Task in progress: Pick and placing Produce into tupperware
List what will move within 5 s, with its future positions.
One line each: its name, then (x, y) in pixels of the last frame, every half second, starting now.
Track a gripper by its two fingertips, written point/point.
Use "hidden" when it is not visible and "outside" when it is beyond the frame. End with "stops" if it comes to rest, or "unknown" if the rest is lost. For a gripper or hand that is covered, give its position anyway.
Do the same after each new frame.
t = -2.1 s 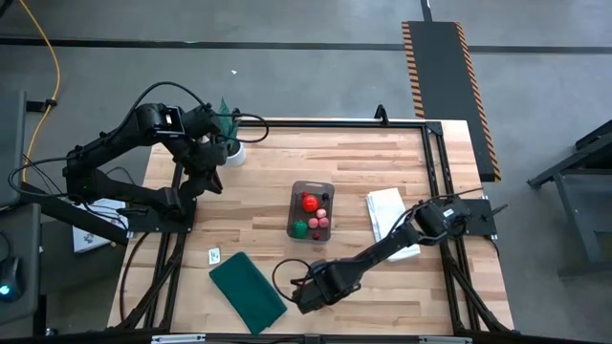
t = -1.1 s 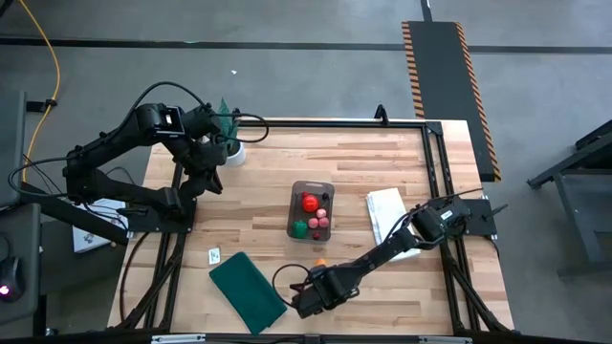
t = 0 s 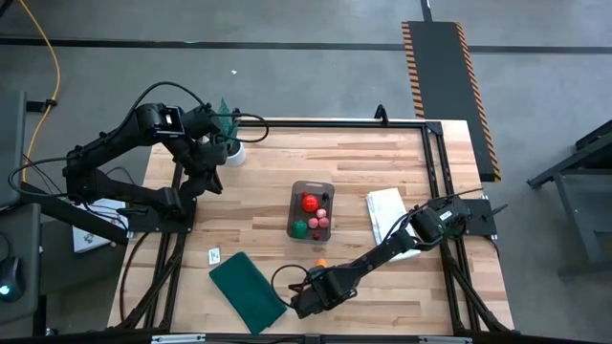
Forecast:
robot's right gripper: (319, 305)/(325, 303) (318, 304)/(322, 302) (317, 283)/(321, 281) (308, 253)/(312, 249) (306, 222)/(309, 219) (306, 212)/(308, 208) (304, 213)/(307, 210) (303, 217)/(306, 213) (301, 219)/(306, 212) (307, 222)/(311, 213) (321, 236)/(325, 227)

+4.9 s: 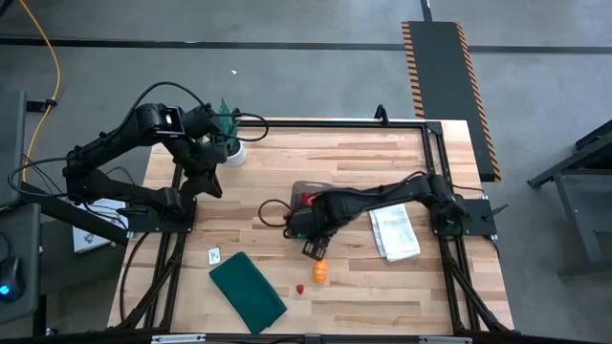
robot's left gripper: (221, 194)/(220, 197) (220, 207)/(219, 209) (232, 236)/(231, 239) (262, 268)/(262, 272) (263, 261)/(263, 265) (272, 275)/(273, 277) (286, 283)/(287, 285) (302, 275)/(307, 282) (300, 282)/(301, 294) (291, 281)/(292, 293) (299, 285)/(300, 299)
robot's right gripper: (318, 235)/(322, 225) (327, 241)/(331, 230) (339, 250)/(340, 239) (352, 242)/(352, 230) (362, 247)/(363, 237) (369, 246)/(370, 237) (379, 244)/(379, 234) (383, 243)/(381, 233) (384, 241)/(382, 230) (381, 236)/(381, 226) (381, 236)/(381, 226)

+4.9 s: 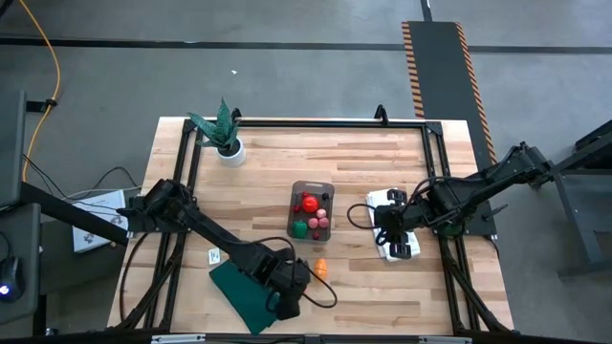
robot's left gripper: (297, 285)/(299, 298) (298, 286)/(299, 299) (299, 283)/(300, 295) (300, 284)/(301, 297) (301, 285)/(303, 297) (299, 287)/(301, 299) (300, 288)/(301, 298) (303, 295)/(304, 301) (311, 278)/(312, 286) (315, 241)/(318, 248) (310, 216)/(312, 223)

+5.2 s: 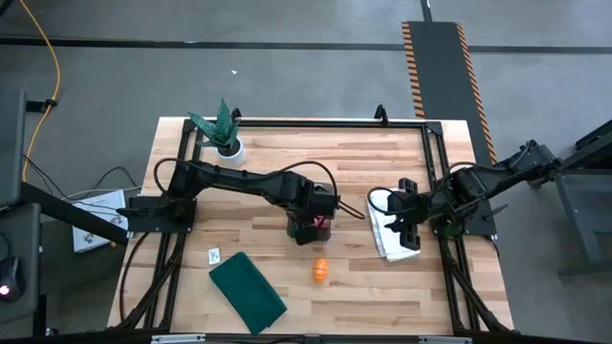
red strawberry: hidden hidden hidden (276, 201) (282, 201) (292, 205) (299, 207) (302, 209) (304, 214) stops
robot's left gripper: (303, 211)/(305, 218) (288, 197)/(290, 204) (269, 183)/(271, 191) (272, 190)/(275, 197) (284, 201)/(286, 207) (294, 201)/(296, 207) (301, 204)/(302, 210) (301, 206)/(303, 212) (303, 207)/(306, 216) (300, 212)/(300, 218) (266, 243)/(266, 245)
robot's right gripper: (385, 227)/(385, 216) (383, 223)/(384, 213) (379, 223)/(381, 213) (377, 220)/(379, 211) (372, 212)/(375, 203) (370, 207)/(374, 199) (369, 205)/(373, 197) (369, 204)/(373, 196) (369, 206)/(372, 197) (356, 231)/(357, 222) (356, 253)/(357, 243)

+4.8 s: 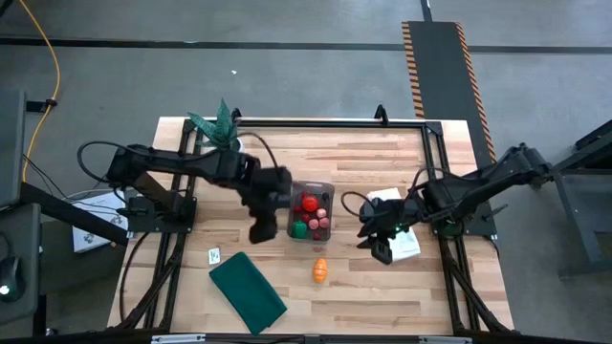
robot's left gripper: (278, 227)/(278, 231) (255, 239)/(255, 240) (234, 220)/(234, 221) (217, 223)/(217, 223) (213, 230)/(213, 230) (215, 227)/(215, 228) (210, 234)/(210, 234) (200, 220)/(200, 220) (196, 208)/(196, 209) stops
robot's right gripper: (358, 246)/(358, 236) (347, 260)/(347, 251) (335, 266)/(336, 256) (312, 264)/(313, 252) (308, 261)/(313, 257) (305, 267)/(311, 264) (304, 267)/(313, 267) (313, 267)/(323, 268) (311, 265)/(320, 267) (305, 268)/(315, 268) (302, 268)/(311, 268)

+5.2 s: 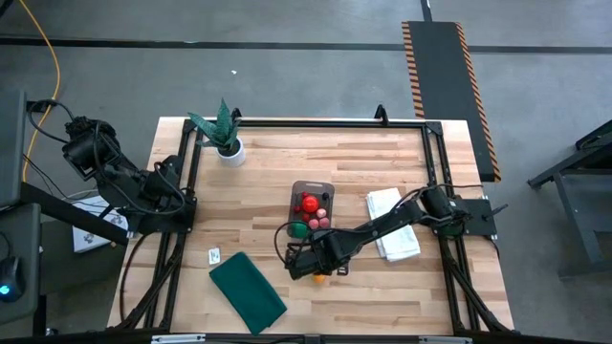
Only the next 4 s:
robot's right gripper: (304, 267)/(314, 268) (308, 269)/(320, 270) (312, 268)/(327, 270) (313, 266)/(328, 268) (313, 262)/(327, 265) (313, 265)/(327, 268) (312, 270)/(326, 273) stops

